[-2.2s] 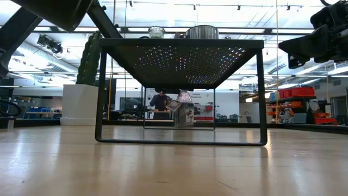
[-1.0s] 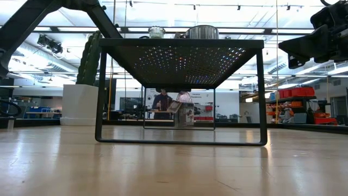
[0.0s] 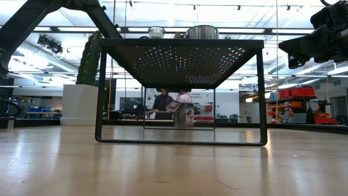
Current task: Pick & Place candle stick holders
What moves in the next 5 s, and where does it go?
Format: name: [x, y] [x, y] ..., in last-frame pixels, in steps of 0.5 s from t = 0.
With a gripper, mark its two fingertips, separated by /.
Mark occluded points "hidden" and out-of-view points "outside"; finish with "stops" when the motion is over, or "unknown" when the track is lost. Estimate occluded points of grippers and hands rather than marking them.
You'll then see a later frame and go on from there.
pink ribbed glass candle holder: [184, 98] hidden hidden hidden [183, 33] hidden hidden hidden hidden hidden hidden
robot's left gripper: [187, 90]/[190, 89] [191, 81]/[194, 80] [188, 70]/[192, 70] [186, 57]/[190, 56] [194, 56]/[197, 54] [193, 50]/[196, 49] [167, 46]/[168, 45] [162, 48]/[163, 46] [162, 51]/[162, 49] [164, 49]/[164, 47] [167, 59]/[166, 57]

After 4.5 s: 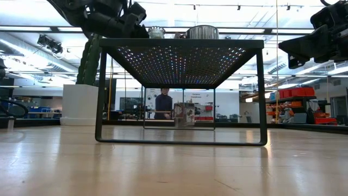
robot's left gripper: [164, 49]/[164, 47] [167, 59]/[166, 57] [166, 60]/[166, 58] [166, 61]/[166, 59] [165, 63]/[166, 60] [166, 62]/[167, 59] [166, 62]/[168, 56] [166, 61]/[169, 54] [172, 49]/[174, 40] [175, 30]/[178, 19] [171, 28]/[176, 20]

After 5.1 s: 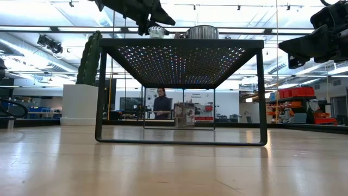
robot's left gripper: [169, 31]/[174, 23] [160, 35]/[165, 26] [154, 39]/[158, 31] [139, 50]/[143, 41] [139, 54]/[140, 44] [140, 56]/[139, 47] [134, 62]/[133, 53] [127, 64]/[123, 54] [120, 60]/[114, 50] [115, 65]/[106, 55] [115, 64]/[106, 54]

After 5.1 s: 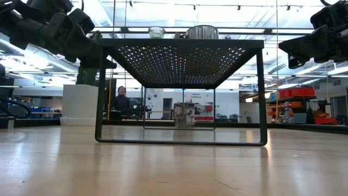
robot's left gripper: [115, 65]/[106, 54] [112, 67]/[100, 56] [108, 66]/[98, 56] [101, 70]/[89, 61] [95, 62]/[79, 50] [89, 51]/[76, 40] [85, 47]/[79, 42] [83, 45]/[81, 43] [82, 44]/[82, 44] [83, 44]/[82, 44] [85, 45]/[84, 45]

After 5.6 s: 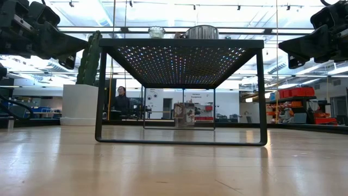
robot's right gripper: [280, 46]/[279, 47] [280, 46]/[279, 47] [280, 46]/[279, 47] [281, 27]/[280, 28] outside outside outside outside outside outside outside

